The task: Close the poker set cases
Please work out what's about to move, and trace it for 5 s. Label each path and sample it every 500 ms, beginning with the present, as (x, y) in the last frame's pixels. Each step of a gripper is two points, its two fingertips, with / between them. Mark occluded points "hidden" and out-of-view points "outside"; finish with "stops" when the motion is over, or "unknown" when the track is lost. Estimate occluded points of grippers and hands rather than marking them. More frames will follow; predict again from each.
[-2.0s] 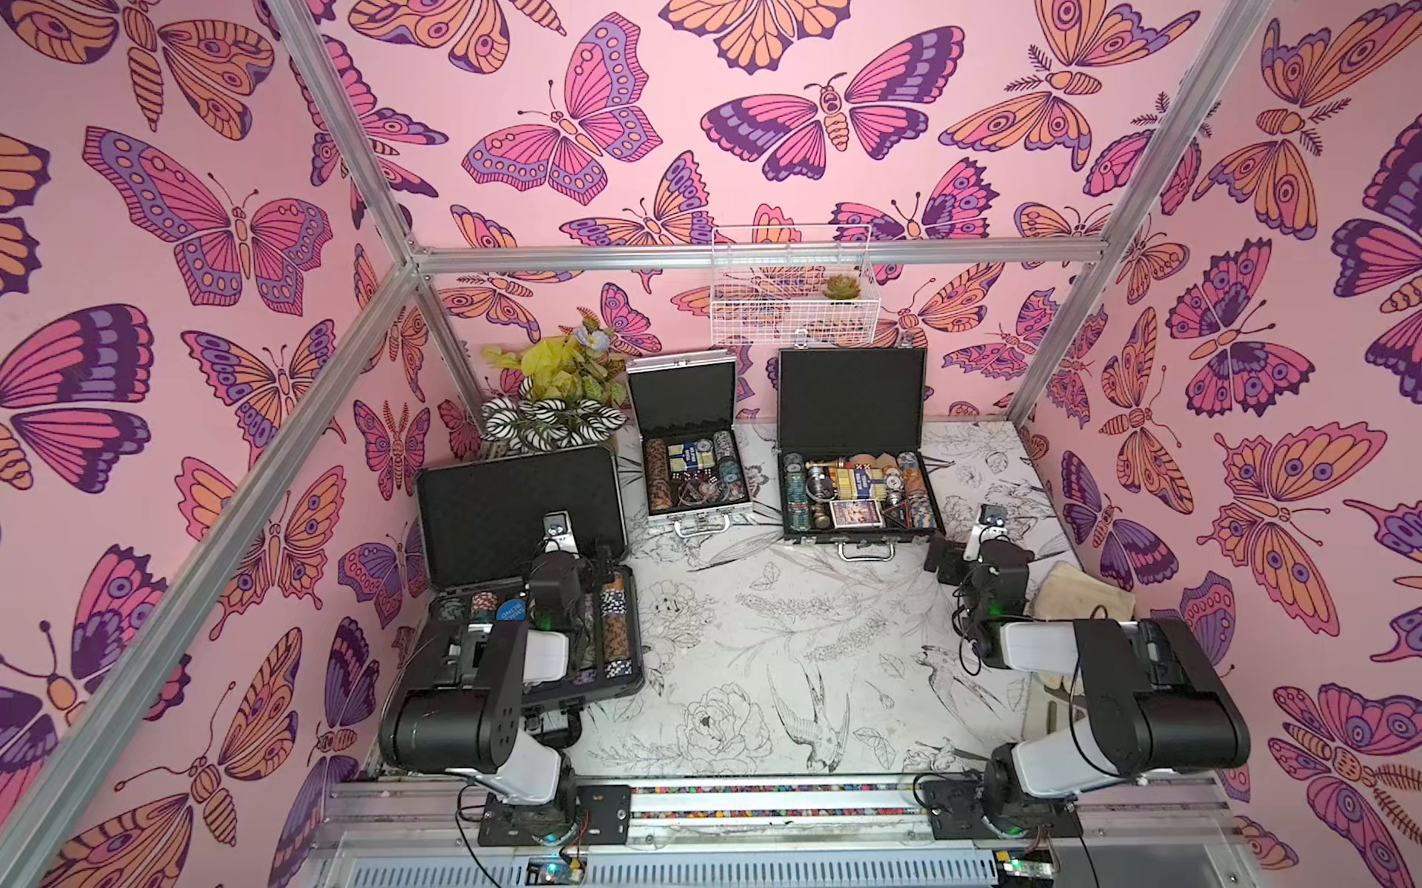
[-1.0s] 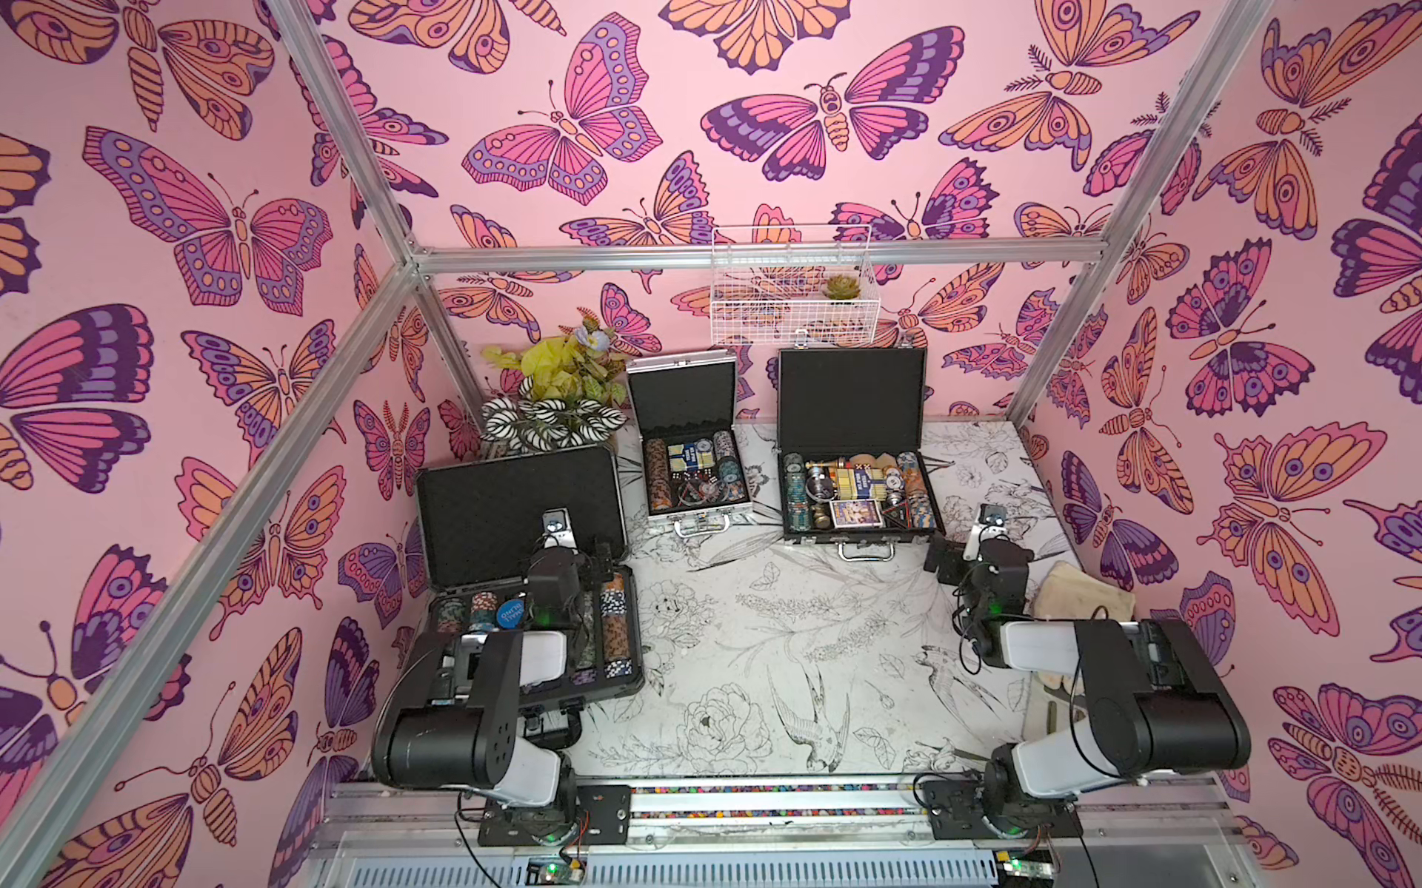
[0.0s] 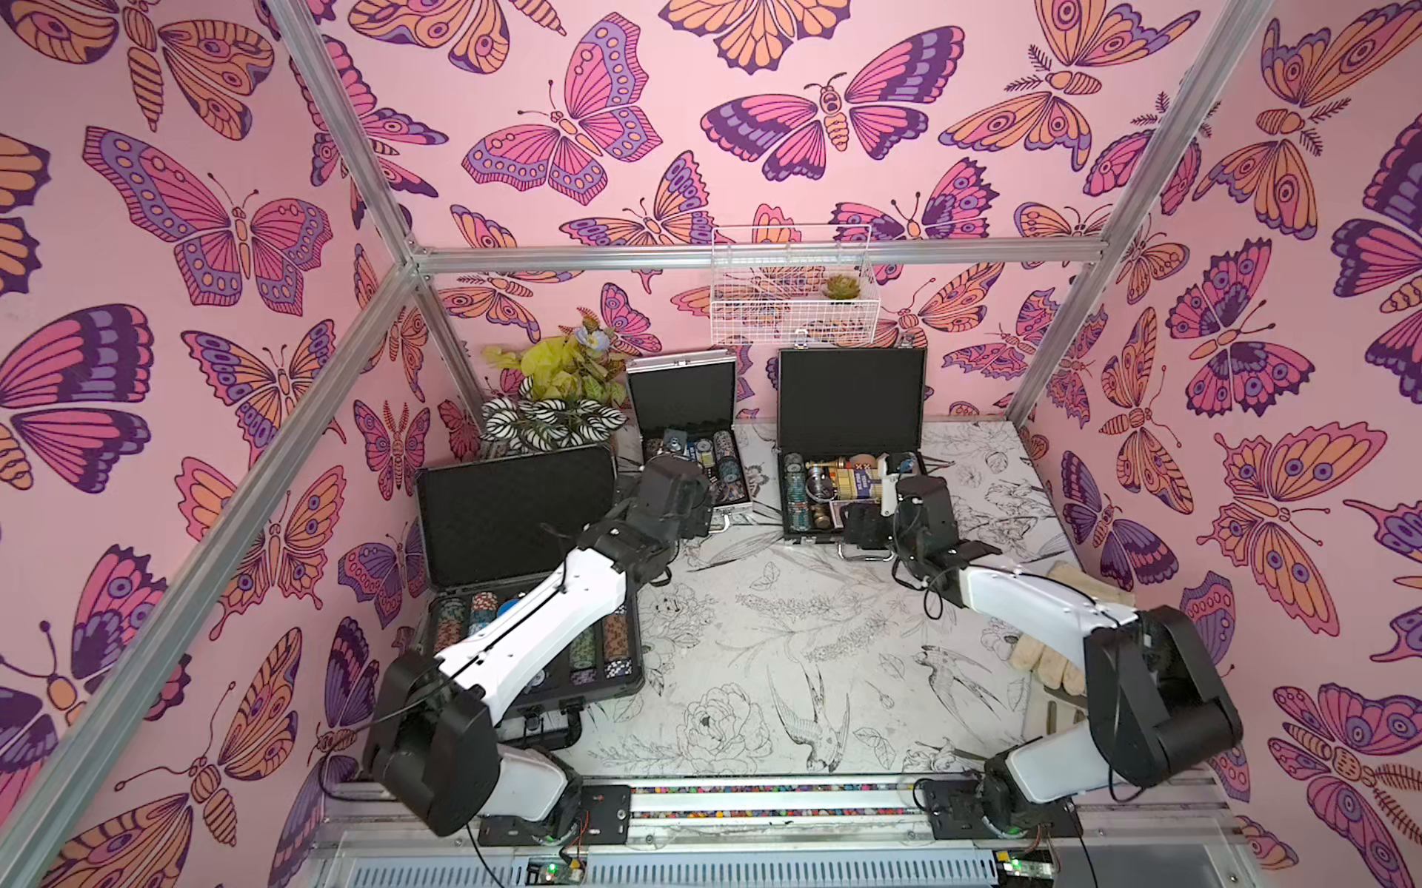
medium black poker case: (855, 444) (855, 444) (855, 444) (855, 444) (855, 444) (855, 444) (855, 444) (852, 453) (846, 477) (842, 499) (842, 499)
robot's left gripper: (636, 483)/(695, 493) (688, 499)/(744, 508) (689, 501)/(745, 511) (688, 501)/(745, 511) (685, 500)/(742, 509) (683, 500)/(739, 508) (676, 502)/(733, 510) (668, 501)/(725, 507) stops
robot's right gripper: (842, 510)/(883, 510) (826, 540)/(856, 542) (827, 545)/(849, 545) (828, 546)/(844, 547) (822, 545)/(846, 544) (828, 553)/(844, 551) (833, 552)/(840, 551) (837, 562)/(843, 562) (836, 601)/(842, 601) (839, 625)/(864, 623) (954, 566)/(968, 571)

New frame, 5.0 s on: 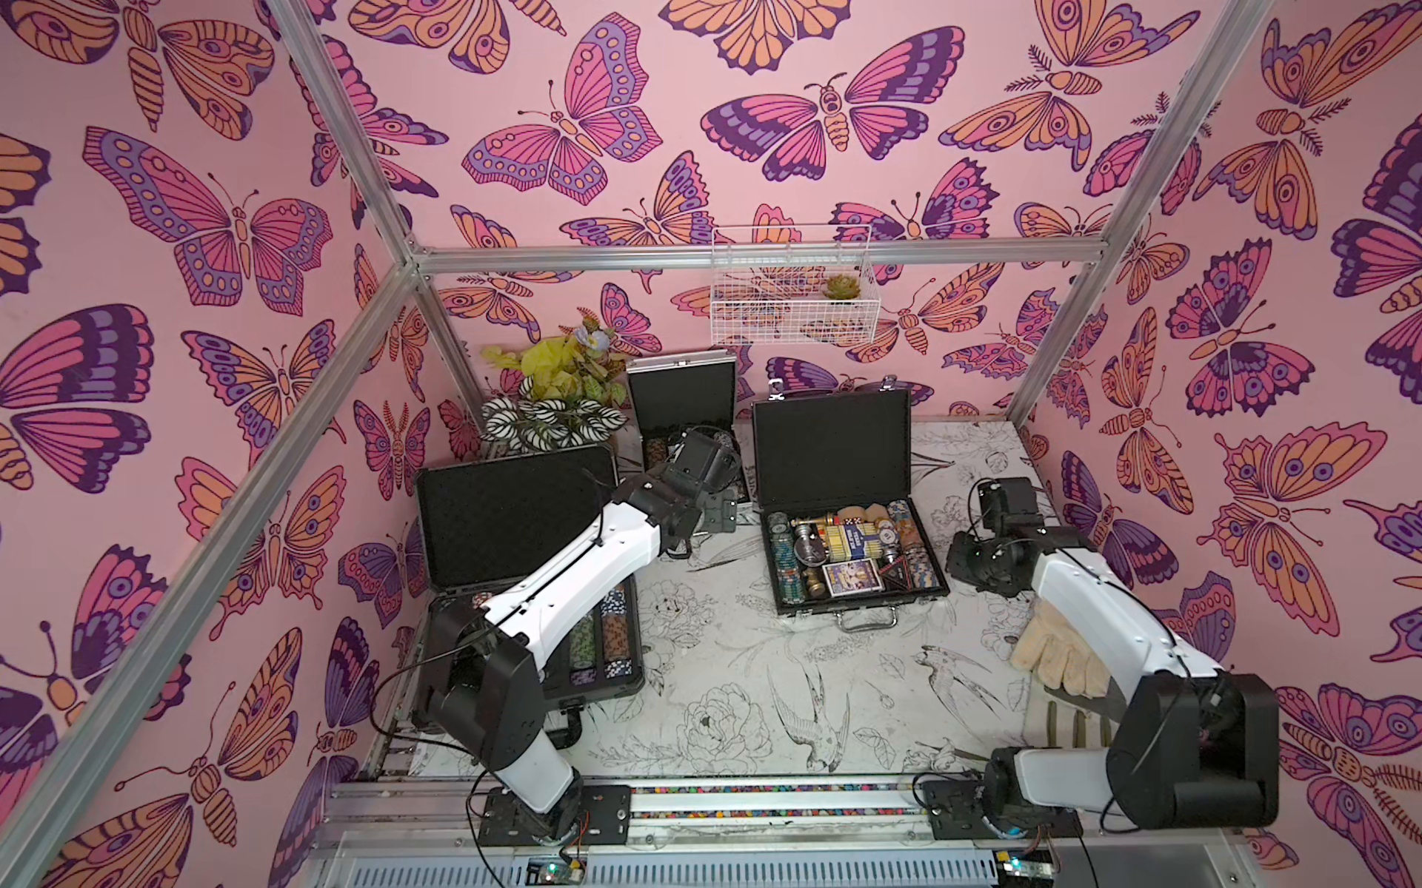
robot's left gripper: (662, 501)/(720, 504) (661, 499)/(718, 500) (659, 501)/(716, 502) (663, 502)/(719, 502) (663, 501)/(720, 501) (663, 501)/(720, 501) (662, 502)/(719, 501) (675, 524)/(729, 517) (692, 546)/(745, 539) (698, 555)/(751, 549) (699, 553)/(752, 549)
robot's right gripper: (954, 566)/(968, 571) (942, 572)/(954, 577) (935, 571)/(948, 576) (937, 580)/(945, 584) (936, 596)/(944, 600) (938, 595)/(952, 604) (934, 509)/(950, 519) (864, 433)/(874, 444) (843, 412)/(849, 424) (845, 403)/(851, 416) (844, 383)/(850, 396)

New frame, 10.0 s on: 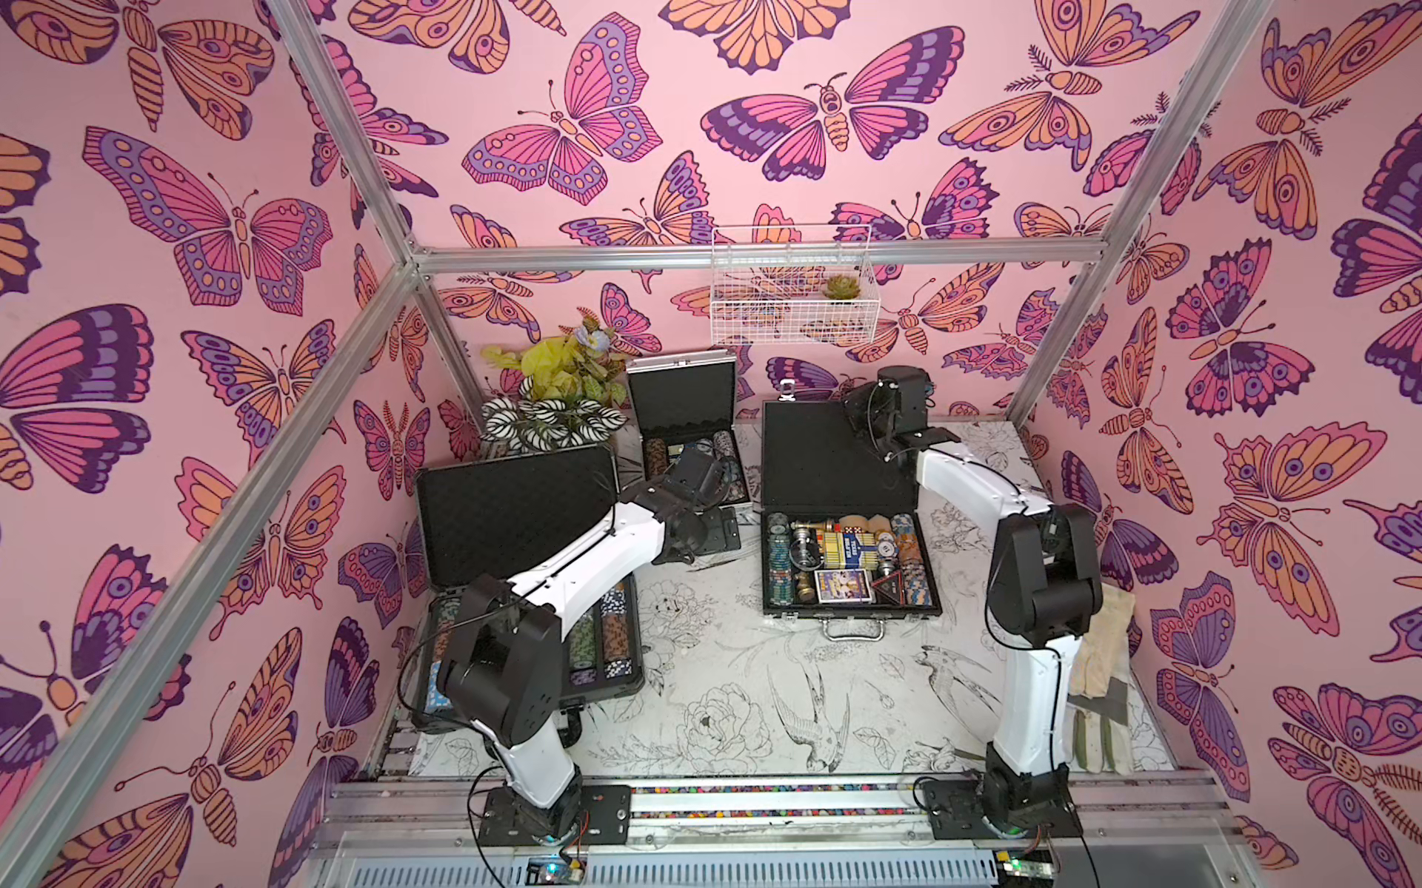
robot's left gripper: (676, 547)/(729, 536) (670, 545)/(724, 533) (668, 544)/(722, 532) (679, 545)/(731, 531) (691, 517)/(741, 500) (690, 494)/(735, 474) (717, 485)/(753, 477) (749, 448)/(771, 442) (755, 431)/(775, 427) (769, 430)/(774, 430) (771, 433)/(775, 434)
robot's right gripper: (843, 390)/(850, 407) (841, 392)/(847, 404) (844, 396)/(846, 402) (853, 404)/(855, 410) (861, 422)/(863, 428) (876, 448)/(880, 457) (875, 476)/(883, 486) (870, 495)/(880, 502) (850, 512)/(860, 518) stops

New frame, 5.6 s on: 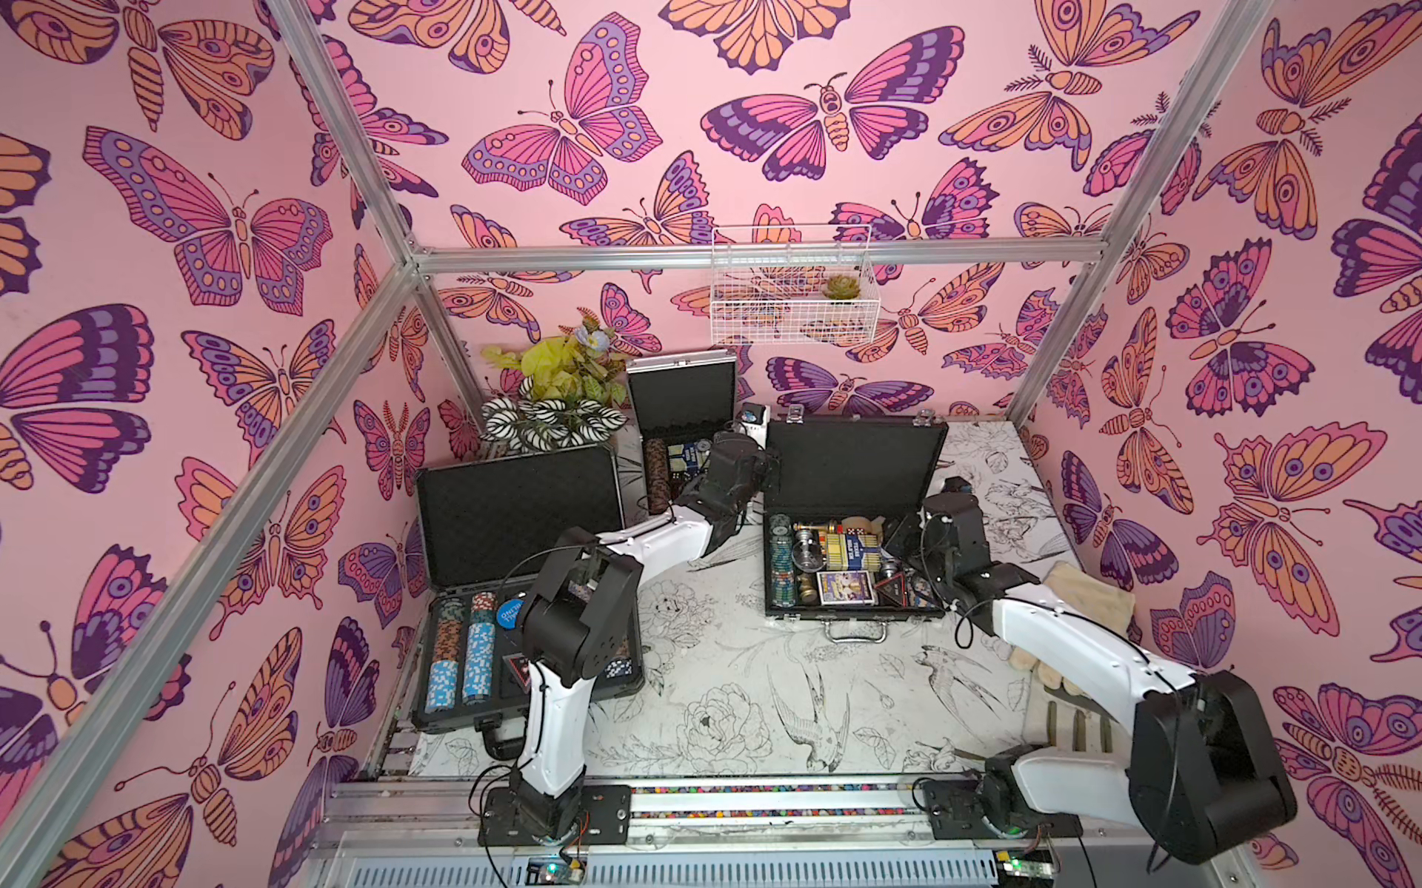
medium black poker case: (851, 517) (855, 528) (858, 546) (858, 553) stops
robot's left gripper: (772, 446)/(777, 447) (774, 463)/(778, 464) (770, 494)/(782, 497) (759, 534)/(780, 538) (711, 558)/(733, 553) (731, 537)/(754, 533) (789, 549)/(809, 551) (785, 565)/(805, 568) (783, 566)/(803, 569) stops
robot's right gripper: (884, 522)/(897, 530) (897, 527)/(913, 539) (902, 531)/(918, 543) (903, 535)/(919, 547) (899, 566)/(915, 578) (898, 598)/(914, 610) (896, 612)/(913, 625) (892, 612)/(913, 627) (863, 578)/(877, 584) (814, 562)/(820, 563) (799, 575)/(801, 575)

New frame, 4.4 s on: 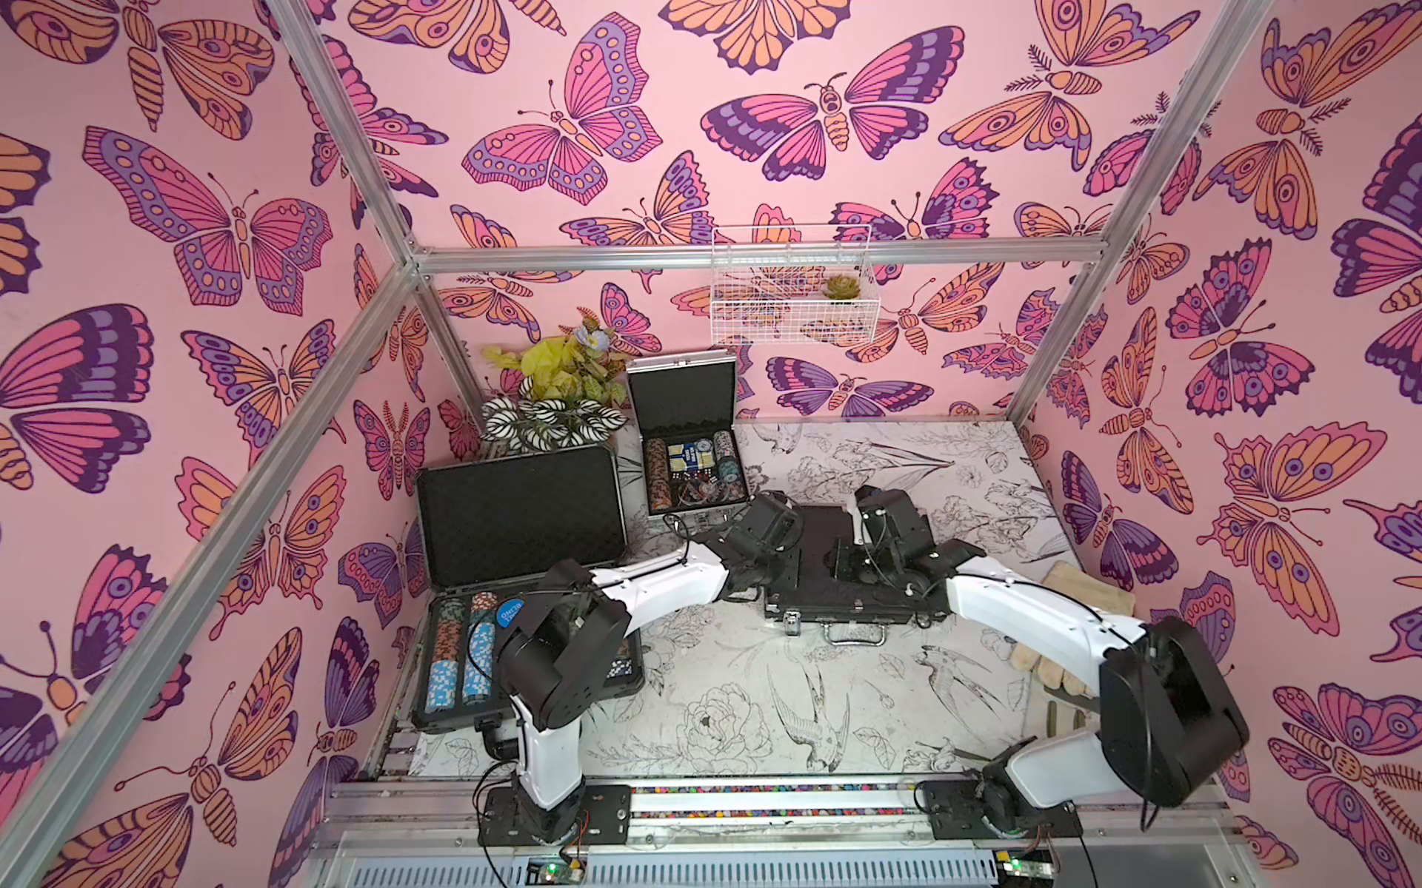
robot's left gripper: (780, 567)/(800, 569) (776, 568)/(794, 569) (753, 606)/(774, 608) (779, 629)/(785, 629) (786, 628)/(787, 628) (789, 632)/(790, 632) (782, 632)/(783, 632) (762, 632)/(783, 633) (762, 598)/(794, 627) (772, 590)/(789, 636) (784, 585)/(793, 631)
robot's right gripper: (822, 559)/(830, 561) (801, 576)/(802, 576) (800, 573)/(800, 573) (800, 572)/(800, 572) (800, 572)/(800, 572) (798, 571)/(798, 571) (797, 570)/(798, 571) (798, 570)/(798, 570) (820, 567)/(821, 567) (852, 569)/(853, 569) (860, 567)/(861, 567)

